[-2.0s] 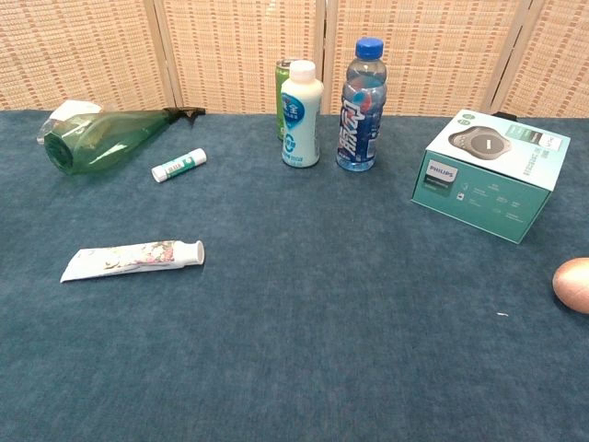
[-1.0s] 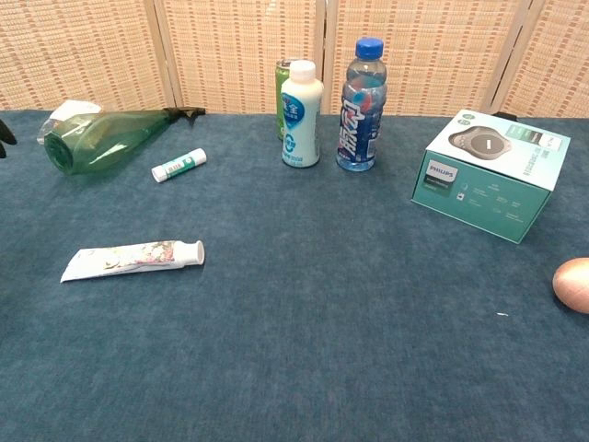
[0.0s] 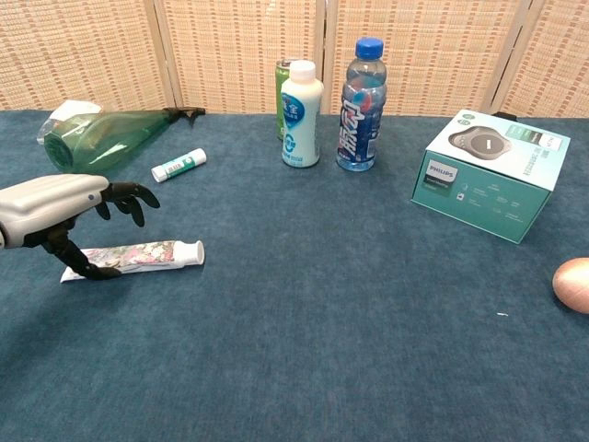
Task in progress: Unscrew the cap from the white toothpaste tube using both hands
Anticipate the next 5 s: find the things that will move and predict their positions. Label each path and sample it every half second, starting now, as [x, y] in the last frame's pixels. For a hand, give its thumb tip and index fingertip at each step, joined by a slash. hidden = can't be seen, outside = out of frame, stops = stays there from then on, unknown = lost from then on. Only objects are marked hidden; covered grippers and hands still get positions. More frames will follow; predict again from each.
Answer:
white floral toothpaste tube: [135, 258] [135, 258] [132, 257] [134, 254] [131, 255] [128, 249] [137, 214] [172, 168] [209, 166] [235, 169] [235, 171]
left robot hand: [121, 273]/[158, 206] [135, 276]/[171, 213] [112, 278]/[142, 231] [133, 267]/[153, 237] [131, 267]/[148, 240] [130, 259]/[143, 232] [135, 224]/[147, 191] [163, 181]/[178, 139] [198, 178]/[217, 134] [225, 180]/[247, 135] [226, 182]/[248, 136]
right robot hand: outside outside outside outside outside outside outside outside [435, 109]/[370, 35] [349, 127]/[282, 66] [318, 129]/[263, 88]

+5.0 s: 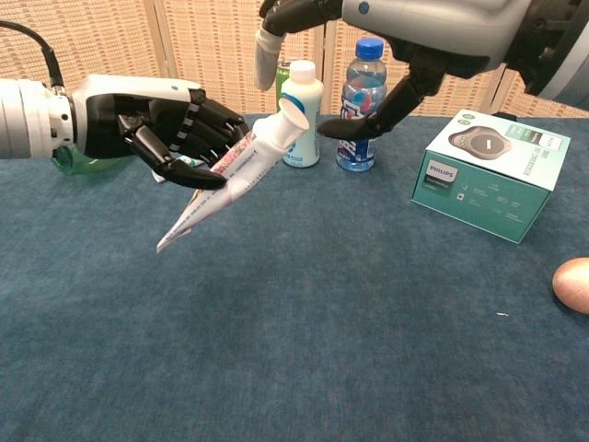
white floral toothpaste tube: [235, 171] [237, 169] [239, 171] [237, 171] [237, 157] [226, 145] [207, 134] [202, 151] [175, 205] [141, 228] [144, 246]
left robot hand: [226, 182]/[248, 136] [227, 180]/[250, 134] [230, 181]/[253, 135] [229, 180]/[252, 135] [230, 169]/[245, 121] [221, 152]/[234, 107] [204, 132]/[219, 95] [193, 155]/[210, 117] [171, 209]/[190, 183] [144, 230]/[168, 211] [76, 184]/[109, 157]
right robot hand: [318, 129]/[263, 88] [315, 135]/[262, 96] [305, 135]/[270, 109] [303, 134]/[275, 110] [294, 105]/[270, 78] [299, 96]/[279, 69] [321, 105]/[302, 81] [347, 77]/[329, 53] [453, 30]/[436, 4] [568, 14]/[552, 0] outside

